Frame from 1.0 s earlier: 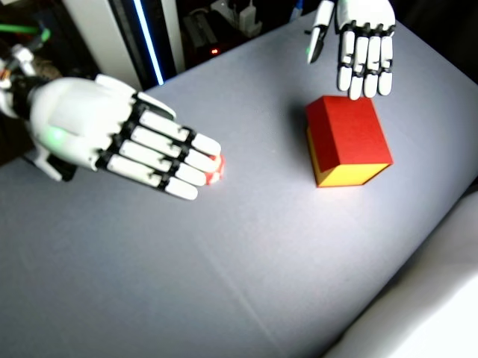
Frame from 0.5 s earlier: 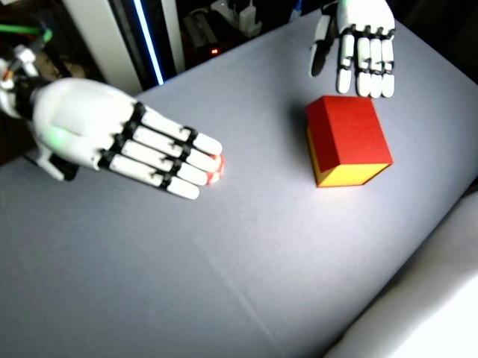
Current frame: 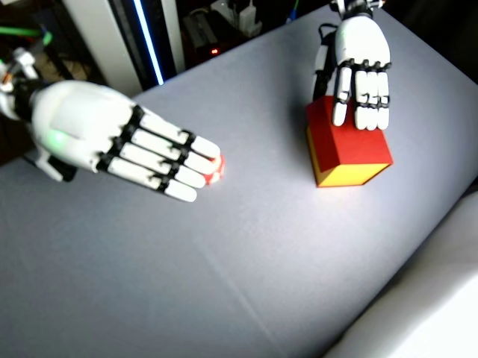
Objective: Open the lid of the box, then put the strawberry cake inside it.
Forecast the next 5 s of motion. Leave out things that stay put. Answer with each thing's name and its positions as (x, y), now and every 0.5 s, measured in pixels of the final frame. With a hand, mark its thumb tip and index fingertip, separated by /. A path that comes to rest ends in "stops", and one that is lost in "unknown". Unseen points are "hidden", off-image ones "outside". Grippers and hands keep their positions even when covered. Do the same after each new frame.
red and yellow lidded box: (348, 142) (348, 145) (352, 146) (365, 145) (361, 151) (355, 154) stops
strawberry cake: (207, 164) (207, 164) (207, 164) (207, 164) (207, 164) (207, 164) hidden hidden hidden (354, 139) (358, 145)
left robot hand: (167, 130)/(219, 152) (169, 128)/(219, 156) (167, 129)/(217, 157) (168, 131)/(216, 158) (175, 130)/(221, 145) (196, 138)/(237, 143) (206, 152)/(241, 162) (228, 149)/(252, 156) (298, 137)/(318, 142) (344, 130)/(367, 135) (367, 133)/(390, 139)
right robot hand: (317, 104)/(338, 125) (315, 109)/(357, 133) (347, 85)/(403, 107) (387, 83)/(455, 92) (387, 80)/(455, 80) (360, 73)/(402, 77) (338, 68)/(362, 78) (334, 62)/(357, 74) (326, 64)/(346, 81) (317, 66)/(335, 85) (313, 72)/(337, 94)

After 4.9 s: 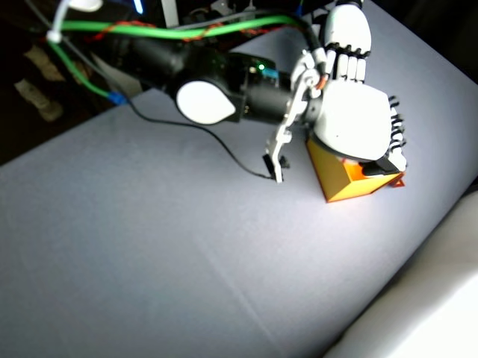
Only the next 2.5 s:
strawberry cake: (358, 145) (361, 148) (363, 155) (350, 165) stops
left robot hand: (366, 132)/(390, 139) (369, 136)/(393, 142) (368, 136)/(416, 139) (363, 120)/(412, 113) (347, 102)/(395, 96) (288, 91)/(336, 84)
right robot hand: (314, 72)/(338, 93) (310, 73)/(336, 95) (311, 74)/(336, 95) (309, 69)/(333, 89) (310, 56)/(332, 73) (315, 43)/(346, 59)

